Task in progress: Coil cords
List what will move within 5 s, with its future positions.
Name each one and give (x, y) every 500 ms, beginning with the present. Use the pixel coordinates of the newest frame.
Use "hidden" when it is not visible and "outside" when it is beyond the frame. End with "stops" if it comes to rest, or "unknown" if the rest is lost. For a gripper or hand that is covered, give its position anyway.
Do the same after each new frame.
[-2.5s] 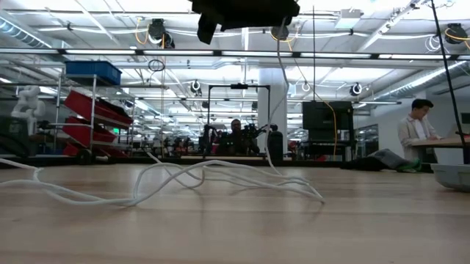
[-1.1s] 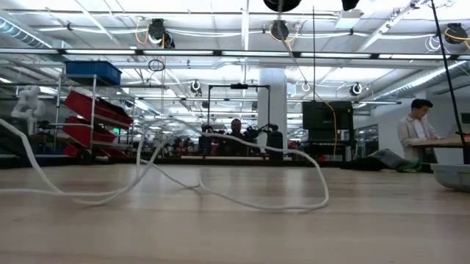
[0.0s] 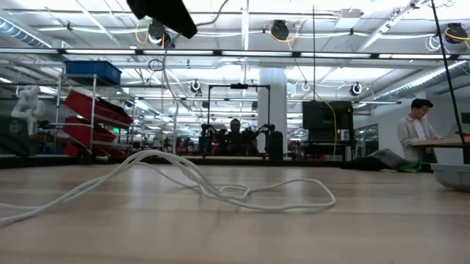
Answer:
white cord: (185, 166) (202, 166) (211, 163) (215, 160) (216, 159) (215, 159) (214, 158) (214, 158) (214, 158) (213, 158) (206, 161)

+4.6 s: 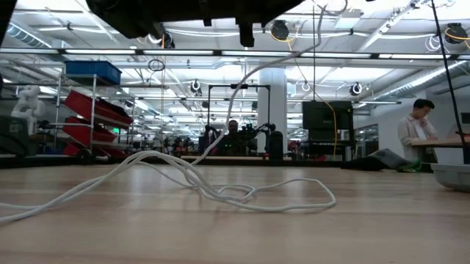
white cord: (213, 158) (205, 161) (206, 162) (207, 162) (201, 164) (200, 167) (210, 163) (220, 166) (227, 170) (228, 173) (228, 175)

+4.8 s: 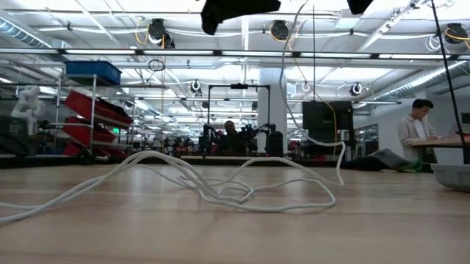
white cord: (228, 175) (228, 174) (227, 173) (226, 172) (224, 171) (218, 169) (210, 165) (215, 166) (222, 175) (227, 177) (230, 176)

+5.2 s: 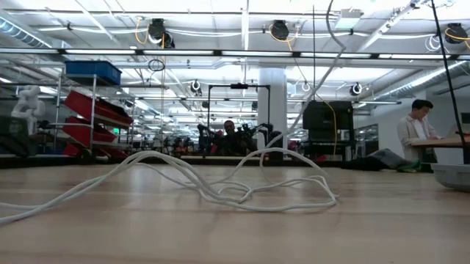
white cord: (231, 175) (230, 175) (230, 175) (229, 176) (228, 176) (224, 173) (215, 164) (222, 172) (223, 175) (222, 176) (219, 176)

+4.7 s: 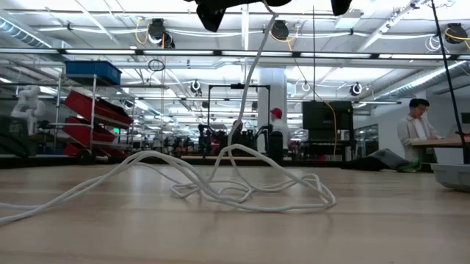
white cord: (221, 177) (217, 175) (241, 177) stops

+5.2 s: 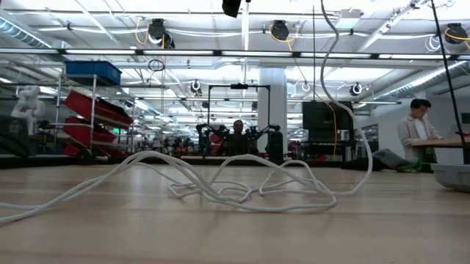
white cord: (241, 176) (224, 168) (208, 149) (247, 155) (256, 165) (265, 174) (268, 179) (270, 179) (276, 172) stops

